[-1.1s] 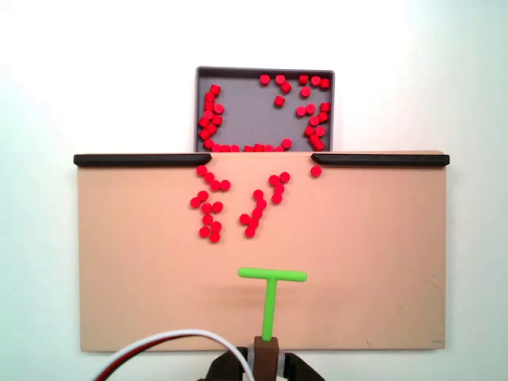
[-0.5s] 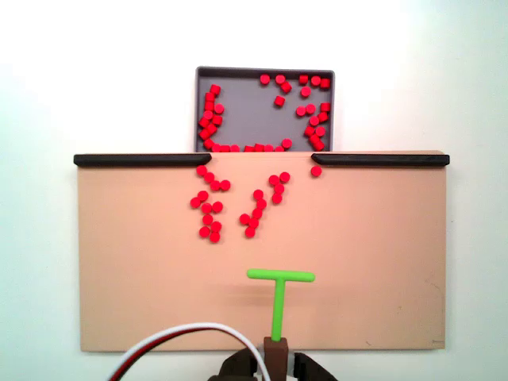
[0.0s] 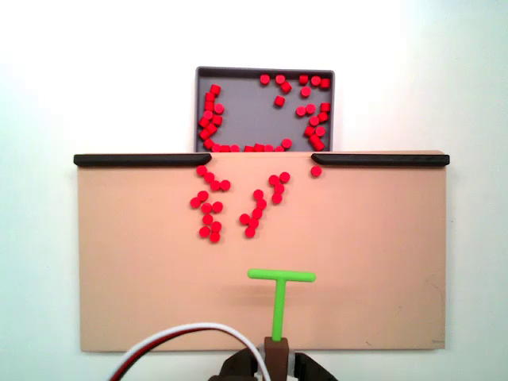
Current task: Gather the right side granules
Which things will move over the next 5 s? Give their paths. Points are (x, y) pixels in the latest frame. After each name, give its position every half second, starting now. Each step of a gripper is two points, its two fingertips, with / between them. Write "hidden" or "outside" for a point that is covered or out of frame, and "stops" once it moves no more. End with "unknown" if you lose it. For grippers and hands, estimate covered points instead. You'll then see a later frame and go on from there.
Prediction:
green T-shaped pusher: (279, 310) (278, 310) (277, 310) (278, 310) (289, 311) (333, 286) (366, 272) (377, 235) (367, 221) (361, 210) (351, 204)
black robot gripper: (260, 348)/(294, 352) (258, 348)/(293, 352) (257, 348)/(291, 352) (260, 349)/(294, 351) (276, 353)/(310, 351) (345, 324)/(371, 305) (398, 300)/(406, 270) (409, 262)/(416, 233) (397, 246)/(404, 217) (390, 233)/(397, 203) (379, 224)/(385, 195)

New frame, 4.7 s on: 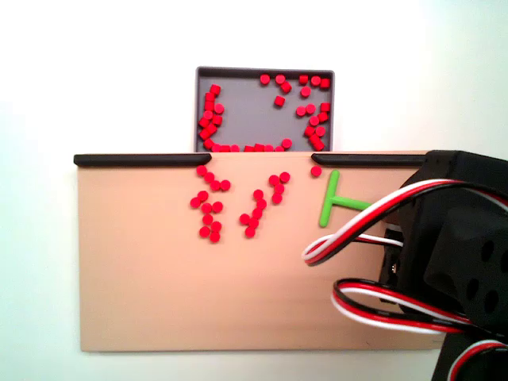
green T-shaped pusher: (359, 206) (346, 202) (334, 199) (321, 196) (309, 195) (300, 194) (297, 194) (332, 209) (317, 290) (295, 325) (275, 345)
red cylindrical granule: (316, 171) (305, 170) (295, 169) (284, 167) (271, 166) (262, 164) stops
red cylindrical granule: (284, 177) (284, 177) (284, 177) (283, 177) (270, 175) (261, 174) stops
red cylindrical granule: (274, 180) (274, 180) (274, 180) (273, 180) (260, 179) (251, 179) stops
red cylindrical granule: (279, 188) (279, 188) (279, 188) (279, 188) hidden hidden hidden (257, 185) stops
red cylindrical granule: (276, 198) (276, 198) (276, 198) (276, 198) (266, 196) (259, 195) stops
red cylindrical granule: (258, 194) (258, 194) (258, 194) (258, 194) hidden hidden hidden (247, 191) stops
black robot gripper: (387, 227)/(394, 198) (374, 222)/(380, 193) (361, 218)/(365, 189) (348, 214)/(352, 185) (333, 212)/(336, 182) (323, 210)/(325, 181) (320, 210)/(322, 181) (360, 229)/(365, 199) (336, 329)/(359, 302) outside outside

